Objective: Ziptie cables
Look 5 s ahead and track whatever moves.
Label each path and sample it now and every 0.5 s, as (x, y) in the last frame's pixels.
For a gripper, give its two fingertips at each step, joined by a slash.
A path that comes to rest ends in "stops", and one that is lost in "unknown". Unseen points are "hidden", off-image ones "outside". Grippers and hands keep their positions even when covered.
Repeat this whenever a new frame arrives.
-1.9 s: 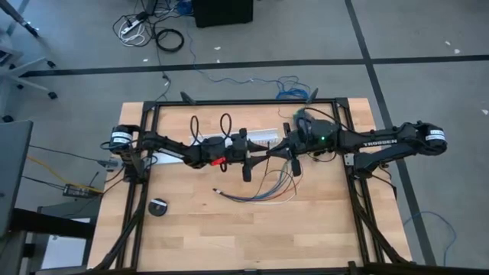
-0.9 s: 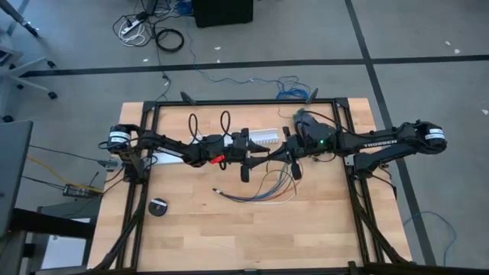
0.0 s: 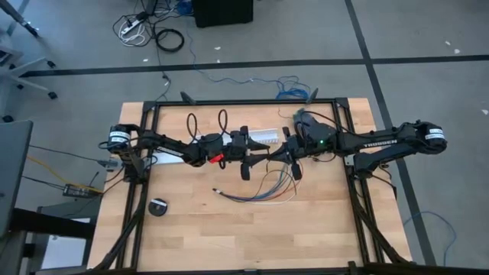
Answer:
black zip tie: (267, 160) (268, 159) (268, 157) (258, 144) (251, 143) (246, 154) (241, 164) (243, 169) (243, 175) (243, 183) (242, 188)
robot's left gripper: (270, 147)/(270, 154) (270, 150)/(270, 150) (269, 144)/(269, 144) (258, 131)/(258, 131) (252, 126)/(252, 126) (248, 140)/(248, 140) (241, 143)/(241, 143) (245, 150)/(245, 150) (247, 157)/(247, 157) (249, 163)/(249, 163) (243, 164)/(243, 164)
robot's right gripper: (267, 158)/(267, 158) (267, 157)/(267, 156) (268, 156)/(266, 147) (281, 139)/(280, 127) (278, 140)/(278, 130) (278, 139)/(278, 129) (278, 138)/(278, 129) (277, 157)/(275, 148) (271, 176)/(268, 167) (266, 185)/(263, 176) (270, 198)/(266, 188)

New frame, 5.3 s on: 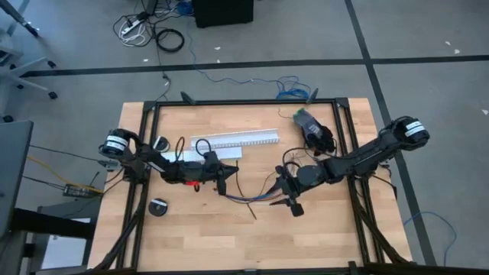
black zip tie: (241, 190) (245, 200) (245, 199) (244, 197) (245, 199) (245, 199) (244, 199) (243, 198) (242, 199) (241, 201) (246, 199)
robot's left gripper: (239, 169)/(239, 169) (241, 177)/(241, 177) (237, 174)/(237, 174) (234, 172)/(234, 172) (236, 175)/(236, 175) (235, 175)/(235, 175) (235, 176)/(235, 176) (236, 177)/(236, 177) (236, 178)/(236, 178) (238, 182)/(238, 182) (246, 190)/(246, 190)
robot's right gripper: (269, 205)/(265, 195) (267, 219)/(264, 211) (259, 227)/(255, 219) (260, 230)/(257, 222) (261, 230)/(258, 223) (262, 231)/(259, 223) (263, 231)/(260, 223) (259, 222)/(257, 216) (255, 217)/(255, 216) (253, 212)/(253, 212) (252, 194)/(252, 194)

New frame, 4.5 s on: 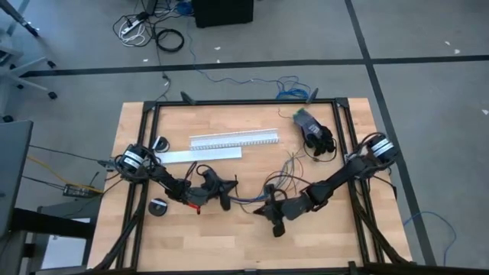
black zip tie: (241, 201) (246, 199) (249, 198) stops
robot's left gripper: (238, 182)/(238, 182) (246, 190)/(246, 190) (250, 192)/(250, 192) (250, 191)/(250, 191) (250, 192)/(250, 192) (250, 192)/(250, 192) (250, 192)/(250, 192) (250, 191)/(250, 191) (250, 190)/(250, 191) (250, 190)/(251, 192) (255, 193)/(256, 193)
robot's right gripper: (253, 212)/(253, 212) (252, 194)/(252, 194) stops

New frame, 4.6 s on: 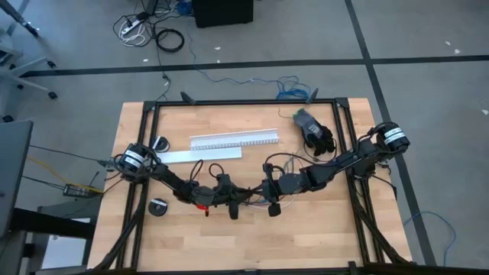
black zip tie: (249, 195) (250, 195) (251, 194) (251, 193) (251, 188) (251, 187) (252, 186) (252, 186) (252, 185) (252, 183) (253, 181)
robot's left gripper: (252, 191)/(253, 193) (255, 193)/(255, 193) (256, 192)/(256, 192) (255, 190)/(255, 190) (254, 182)/(254, 182) (256, 180)/(256, 180) (256, 180)/(257, 180) (257, 180)/(257, 180) (257, 180)/(257, 180) (257, 175)/(257, 175) (256, 173)/(256, 173)
robot's right gripper: (249, 192)/(249, 191) (249, 191)/(249, 191) (248, 192)/(248, 190) (250, 188)/(251, 180) (259, 182)/(260, 175) (259, 193)/(259, 185) (258, 195)/(258, 188) (256, 196)/(256, 188) (253, 193)/(253, 186) (250, 188)/(251, 180) (249, 191)/(249, 183)

